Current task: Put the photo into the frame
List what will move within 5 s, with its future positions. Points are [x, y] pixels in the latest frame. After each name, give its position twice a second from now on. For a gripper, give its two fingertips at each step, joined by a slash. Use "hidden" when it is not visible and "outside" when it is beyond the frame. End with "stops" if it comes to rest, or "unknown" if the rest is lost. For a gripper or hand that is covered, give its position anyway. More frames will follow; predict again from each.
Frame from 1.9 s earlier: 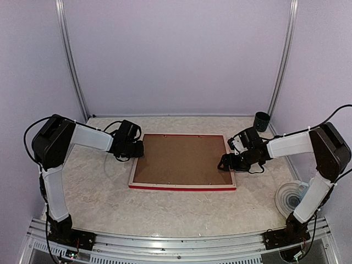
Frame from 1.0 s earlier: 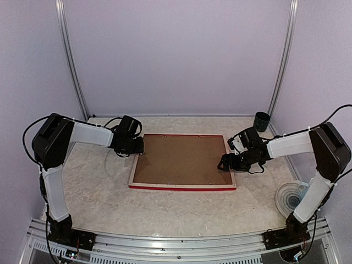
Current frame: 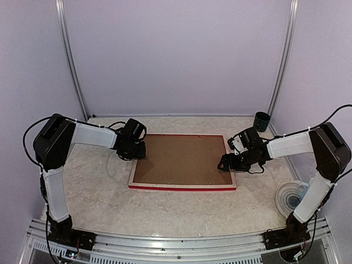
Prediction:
red picture frame: [183, 161] [182, 161] [179, 162] [178, 162] stops
robot's left gripper: [136, 155]/[143, 154] [135, 154]/[143, 154] [134, 151]/[141, 150] [133, 148]/[139, 148] [133, 148]/[139, 148] [134, 148]/[137, 148] [132, 148]/[139, 147] [134, 148]/[140, 147] [133, 147]/[139, 146] [131, 144]/[139, 143] [132, 149]/[139, 148]
robot's right gripper: [218, 168]/[232, 168] [218, 168]/[231, 168] [216, 171]/[229, 171] [211, 175]/[225, 175] stops

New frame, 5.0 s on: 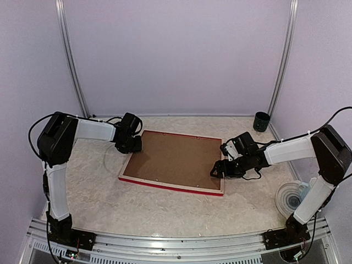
robot's left gripper: [132, 149]/[139, 148] [132, 148]/[138, 148] [132, 148]/[138, 148] [132, 148]/[137, 147] [129, 148]/[140, 147] [123, 140]/[141, 137] [129, 136]/[149, 138] [141, 141]/[161, 153] [153, 146]/[169, 163] [164, 158]/[176, 180] [180, 167]/[185, 191]
robot's right gripper: [211, 175]/[224, 175] [210, 175]/[224, 175] [210, 175]/[224, 175] [210, 175]/[224, 175] [210, 174]/[224, 174] [208, 174]/[225, 173] [211, 172]/[225, 173] [214, 173]/[223, 174] [218, 174]/[222, 174] [221, 171]/[225, 172] [223, 170]/[225, 171]

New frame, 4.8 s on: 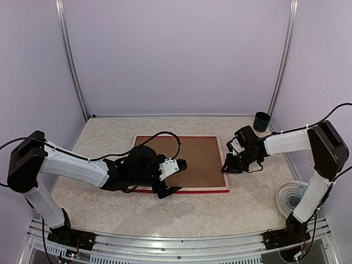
robot's left gripper: [173, 165]/[180, 189] [180, 176]/[183, 197] [179, 184]/[180, 198] [180, 188]/[181, 193] [181, 189]/[181, 193] [179, 189]/[180, 192] [180, 185]/[180, 189] [180, 184]/[180, 187] [179, 185]/[179, 188] [178, 184]/[179, 187] [180, 175]/[182, 187]
robot's right gripper: [222, 171]/[225, 171] [223, 170]/[226, 170] [223, 169]/[226, 170] [223, 169]/[226, 169] [223, 168]/[227, 169] [220, 166]/[231, 168] [220, 171]/[229, 174] [218, 172]/[224, 179] [219, 174]/[221, 180] [220, 172]/[220, 176] [221, 173]/[220, 176]

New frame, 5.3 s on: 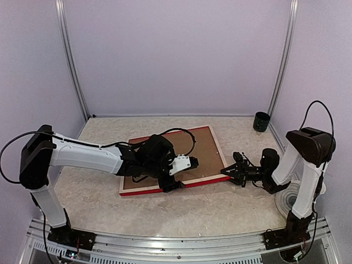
red picture frame: [172, 161] [172, 159] [172, 157] [172, 155] [172, 153] [172, 152] [171, 151] [170, 150] [169, 149] [168, 144] [167, 137]
robot's left gripper: [180, 167]/[184, 187] [174, 154]/[182, 178] [158, 132]/[178, 151] [179, 157]/[190, 182] [185, 169]/[188, 191] [183, 168]/[185, 183] [181, 166]/[183, 174] [180, 167]/[181, 171] [177, 164]/[178, 169] [178, 152]/[180, 156] [179, 141]/[182, 146]
robot's right gripper: [221, 172]/[221, 175] [222, 169]/[222, 172] [221, 168]/[222, 171] [222, 164]/[222, 167] [223, 159]/[223, 162] [221, 157]/[222, 161] [221, 155]/[221, 159] [220, 153]/[221, 159] [220, 152]/[221, 161] [222, 153]/[226, 166] [225, 153]/[231, 165]

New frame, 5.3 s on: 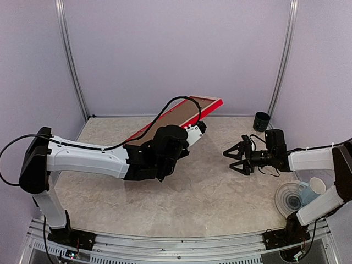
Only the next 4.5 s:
red picture frame: [166, 133] [162, 124] [157, 115] [152, 109] [150, 106] [144, 106] [139, 108] [132, 110] [123, 115] [120, 124]
robot's left gripper: [176, 128]/[179, 133] [171, 114]/[175, 118] [165, 100]/[170, 103] [157, 92]/[162, 95] [151, 88]/[157, 90] [140, 82]/[146, 83] [131, 80]/[137, 80] [121, 79]/[126, 78] [107, 82]/[111, 80] [103, 89]/[106, 87]

